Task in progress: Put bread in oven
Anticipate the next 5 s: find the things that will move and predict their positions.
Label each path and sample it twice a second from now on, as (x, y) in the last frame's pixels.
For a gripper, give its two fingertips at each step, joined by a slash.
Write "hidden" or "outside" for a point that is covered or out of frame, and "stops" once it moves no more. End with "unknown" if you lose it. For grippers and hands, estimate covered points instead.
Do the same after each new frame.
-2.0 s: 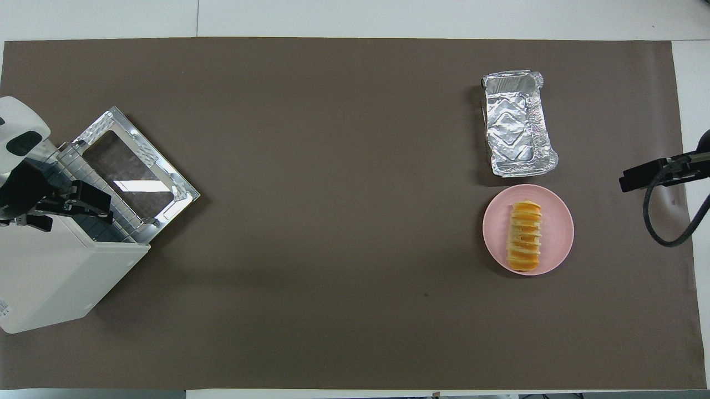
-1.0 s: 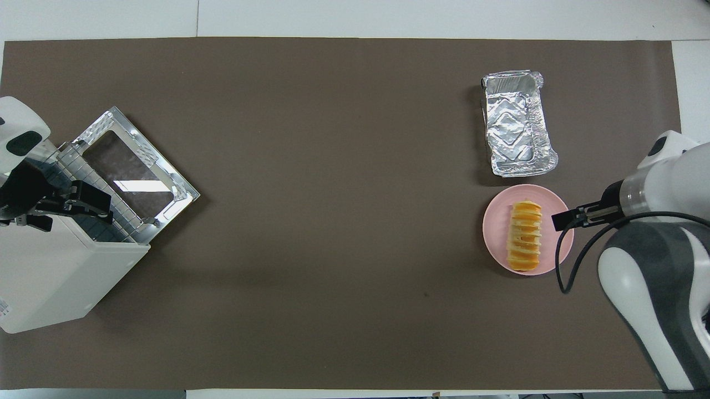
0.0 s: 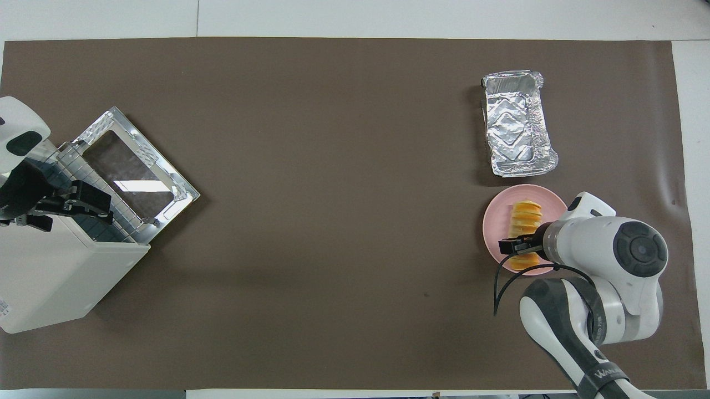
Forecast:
golden ridged bread: (525, 235) (523, 235) (519, 229) (543, 162) (521, 132) (509, 117) (517, 121) (517, 121) (519, 122) (523, 124) (453, 123)
aluminium foil tray: (518, 123) (518, 123) (518, 123) (518, 123) (518, 123) (518, 123) (518, 123) (518, 123) (521, 124) (522, 125) (449, 123)
robot's right gripper: (546, 234)/(507, 242) (541, 233)/(510, 239) (522, 229)/(516, 230) (547, 163)/(542, 165) (526, 110)/(521, 111) (509, 116)/(502, 118) (555, 107)/(518, 117) (575, 105)/(539, 120) (549, 118)/(538, 122) (547, 122)/(546, 122) (470, 121)/(469, 121)

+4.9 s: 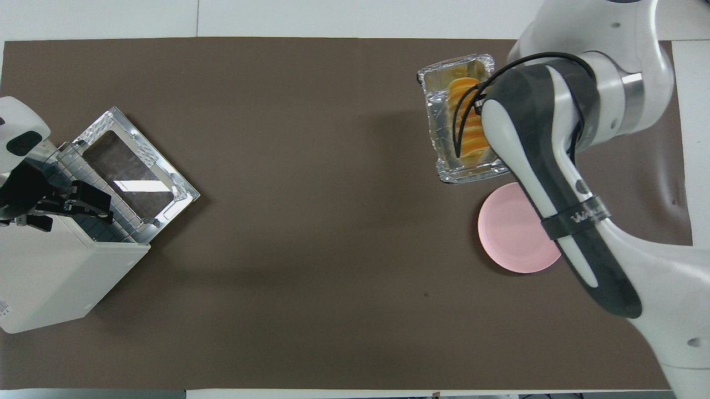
golden ridged bread: (469, 119) (333, 158) (327, 189) (330, 192) (330, 192) (330, 192) (330, 192) (330, 192) (330, 192) (332, 192) (323, 187)
aluminium foil tray: (465, 119) (327, 161) (324, 192) (326, 195) (326, 195) (326, 195) (326, 195) (326, 195) (326, 195) (328, 196) (319, 191)
robot's left gripper: (106, 217)/(49, 224) (106, 217)/(49, 224) (106, 217)/(49, 224) (106, 217)/(49, 224) (106, 217)/(49, 224) (139, 194)/(83, 201) (291, 165)/(243, 174) (362, 183)/(320, 188) (377, 192)/(341, 196) (366, 195)/(350, 197) (354, 194)/(354, 194)
robot's right gripper: (490, 117)/(489, 118) (362, 161)/(361, 161) (352, 190)/(351, 190) (381, 186)/(353, 186) (548, 116)/(496, 122) (645, 155)/(589, 165) (670, 181)/(612, 190) (679, 175)/(620, 183) (678, 179)/(619, 187) stops

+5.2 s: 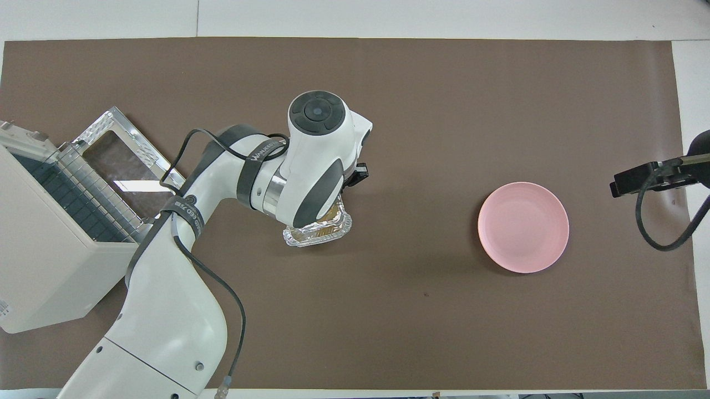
golden ridged bread: (314, 183) (207, 152) (115, 160) (95, 178) (78, 188) (76, 196) stops
aluminium foil tray: (309, 186) (203, 157) (110, 165) (89, 181) (73, 187) stops
robot's left gripper: (339, 187)/(338, 188) (231, 141)/(230, 141) (134, 144)/(133, 144) (121, 161)/(120, 162) (101, 167)/(100, 168) (100, 180)/(100, 181) (96, 182)/(95, 183) (103, 173)/(84, 188) (104, 143)/(62, 170) (83, 153)/(26, 168) (84, 201)/(24, 206)

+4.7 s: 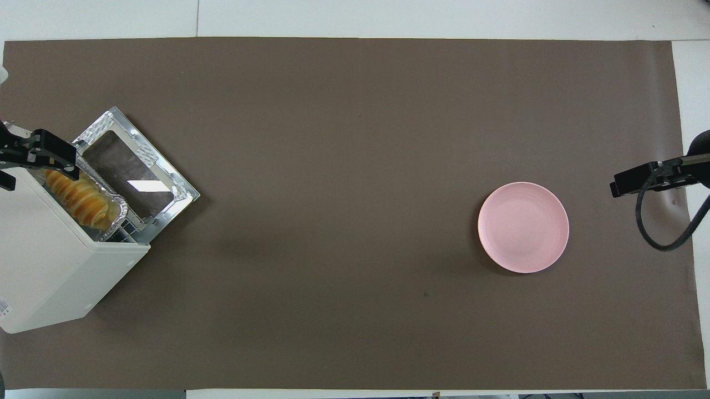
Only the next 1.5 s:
robot's left gripper: (72, 173)/(12, 183) (89, 220)/(30, 222) (88, 220)/(30, 222) (94, 219)/(36, 219)

